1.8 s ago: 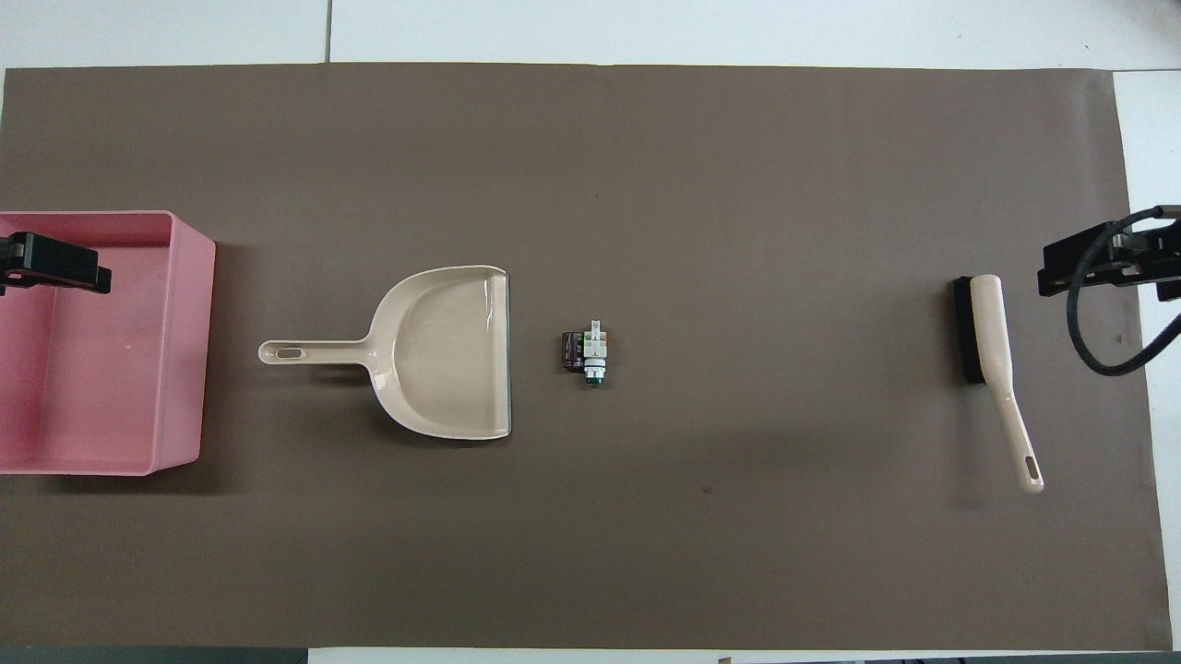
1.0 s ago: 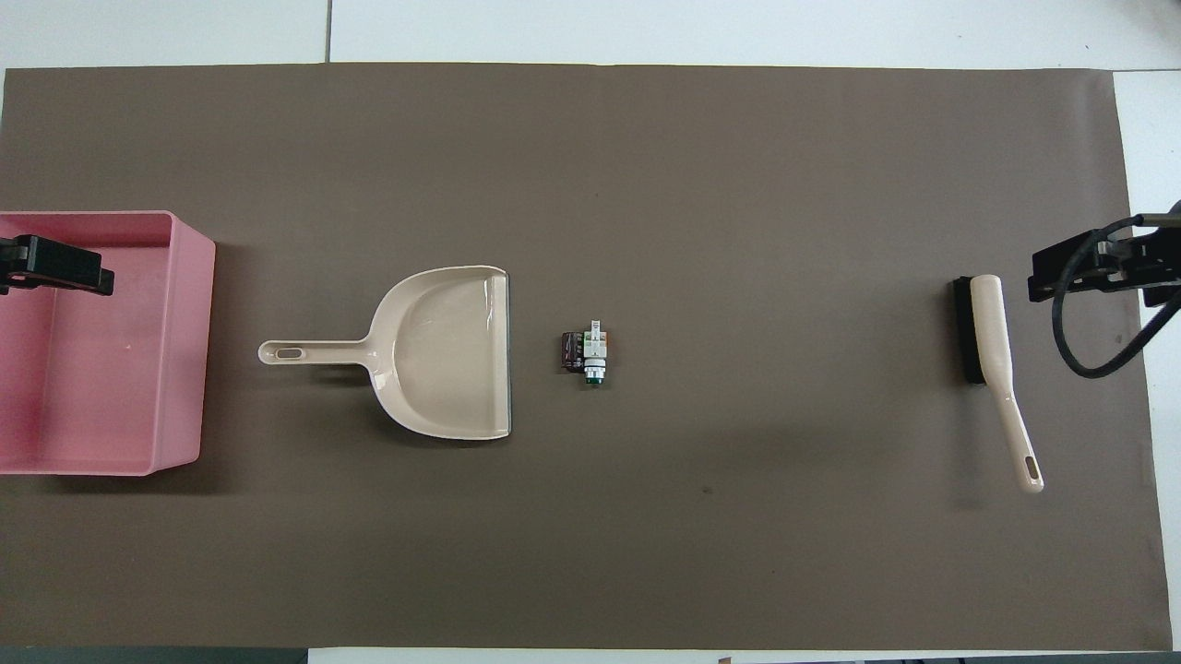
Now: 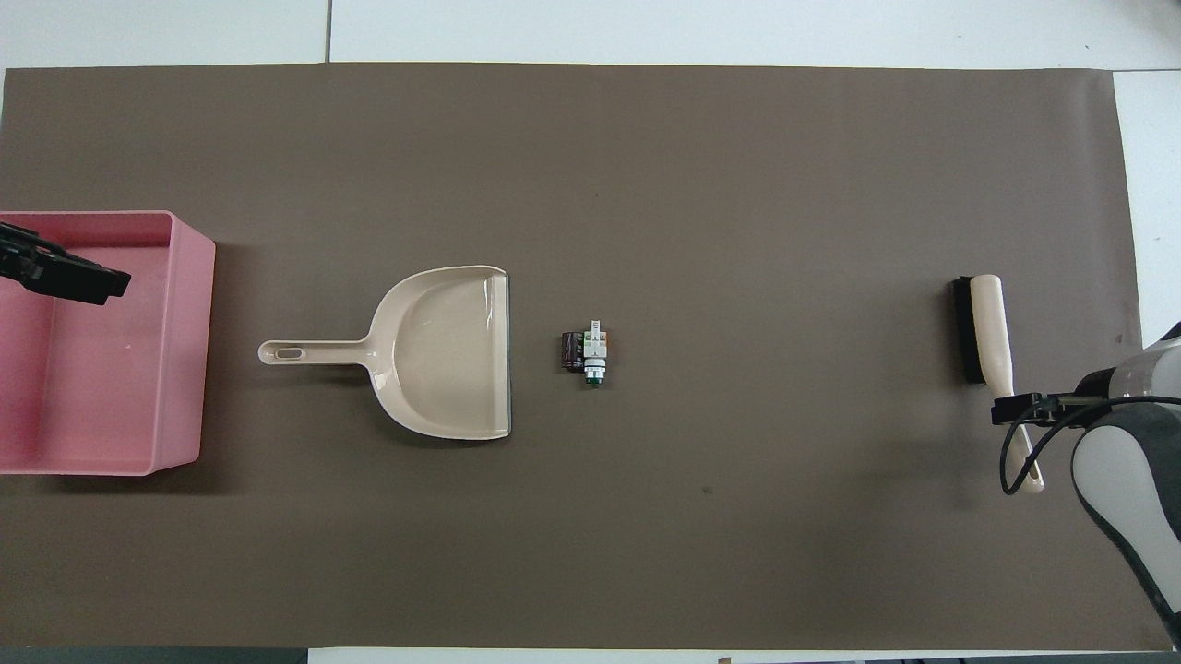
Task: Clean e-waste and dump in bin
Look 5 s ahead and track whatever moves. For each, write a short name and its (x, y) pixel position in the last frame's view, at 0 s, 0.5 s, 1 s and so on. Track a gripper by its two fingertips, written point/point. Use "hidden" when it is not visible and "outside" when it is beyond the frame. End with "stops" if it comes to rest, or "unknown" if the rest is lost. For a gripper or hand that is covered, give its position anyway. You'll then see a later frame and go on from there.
beige hand brush: (997, 378) (997, 378) (997, 378) (997, 378) (1003, 374) (988, 355) (858, 361) (746, 361) (660, 374) (579, 398) (508, 408)
small black electronic component: (574, 350) (574, 350) (574, 350) (574, 350) (574, 350) (574, 350) (574, 350) (574, 350) hidden (520, 343) (464, 326)
robot's left gripper: (111, 278)/(23, 237) (185, 319)/(142, 240) (267, 352)/(251, 275) (316, 363)/(306, 294) (326, 373)/(317, 307) (344, 378)/(336, 313) (347, 375)/(341, 328) (346, 360)/(342, 337) (332, 362)/(331, 338) (345, 361)/(345, 337) (347, 367)/(348, 344)
robot's right gripper: (1074, 416)/(1002, 414) (1051, 436)/(983, 433) (1037, 434)/(990, 433) (1029, 432)/(997, 432) (1024, 430)/(1005, 430) (1029, 412)/(1008, 412) (885, 418)/(863, 418) (754, 420)/(732, 420) (683, 437)/(663, 438) (620, 460)/(601, 463) (512, 484)/(493, 485)

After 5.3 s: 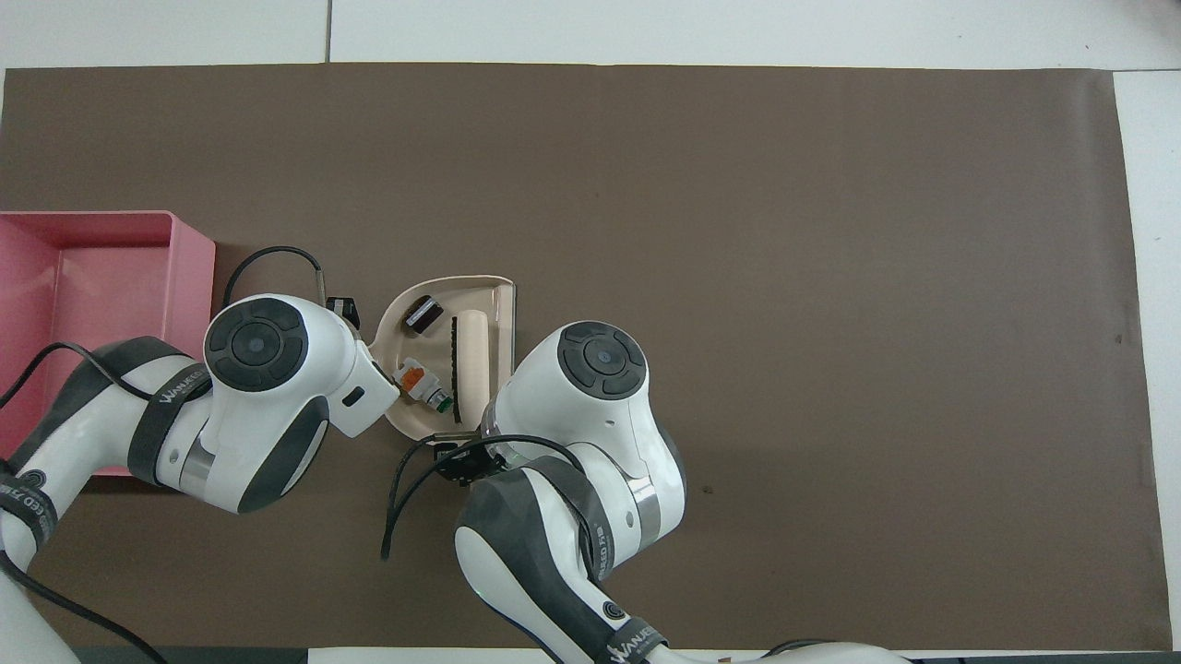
beige dustpan: (415, 358) (415, 358) (391, 346) (293, 320) (139, 306) (18, 322) (4, 314) (3, 318) (2, 314) hidden (32, 313)
beige hand brush: (472, 409) (579, 383) (781, 330) (931, 317) (954, 352) (967, 365) (977, 373) stops
green-capped push-button switch: (424, 386) (426, 386) (405, 377) (313, 355) (164, 349) (24, 365) hidden hidden hidden (160, 304) (160, 304)
small black electronic component: (423, 314) (424, 314) (401, 299) (309, 271) (148, 264) (13, 280) hidden (7, 344) (0, 374) hidden hidden
robot's left gripper: (348, 366)/(349, 343) (346, 366)/(347, 343) (329, 357)/(328, 333) (212, 337)/(211, 310) (56, 345)/(50, 318) outside outside outside outside outside outside
robot's right gripper: (491, 479)/(471, 479) (568, 469)/(545, 469) (807, 395)/(784, 395) (956, 378)/(934, 377) (975, 409)/(955, 408) (992, 421)/(972, 423) (1001, 428)/(981, 428) (1003, 431)/(983, 431) (1004, 434)/(983, 435) (1043, 411)/(972, 417) (1096, 318)/(1009, 329)

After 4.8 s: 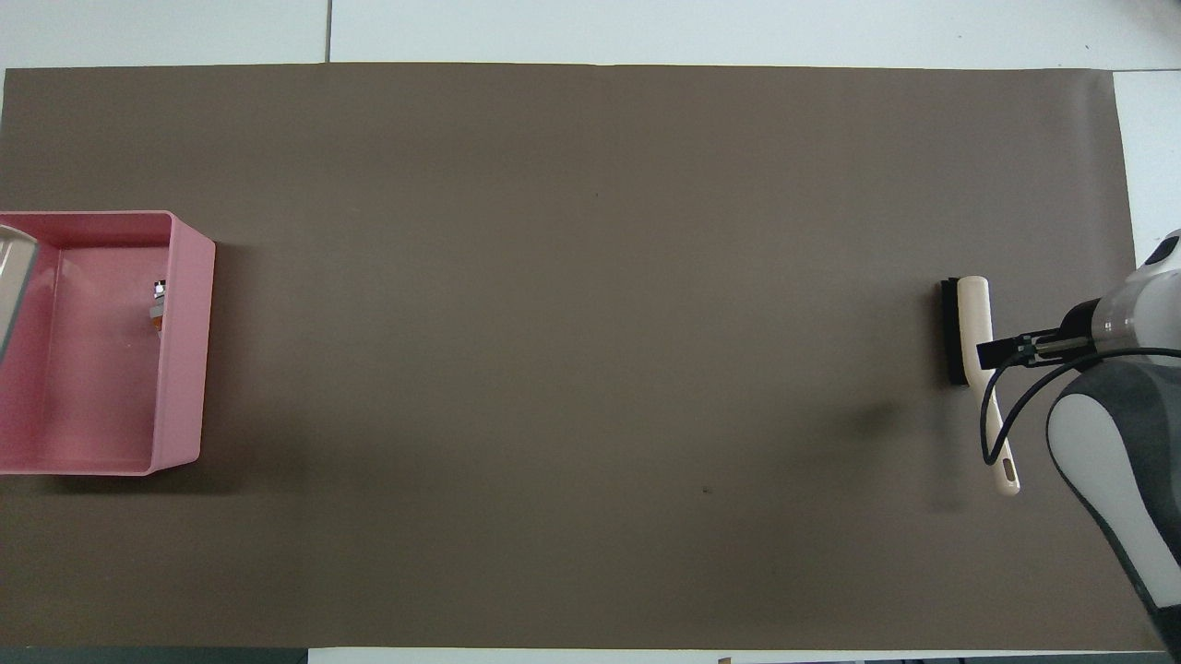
beige dustpan: (2, 304) (103, 331) (310, 359) (396, 363) stops
robot's left gripper: outside outside/(9, 279) (234, 344)/(243, 319) (322, 353)/(327, 329) (321, 365)/(323, 334) (280, 386)/(269, 317) (228, 386)/(163, 344) (172, 311)/(89, 310) (53, 272)/outside (68, 279)/outside (71, 264)/outside
robot's right gripper: (1067, 348)/(986, 359) outside/(1085, 288) (1163, 287)/(1055, 276) (1138, 303)/(1029, 296) (1162, 309)/(1047, 302) outside/(1097, 303) outside/(1076, 307) (1178, 306)/(1065, 307) (1179, 286)/(1066, 287) stops

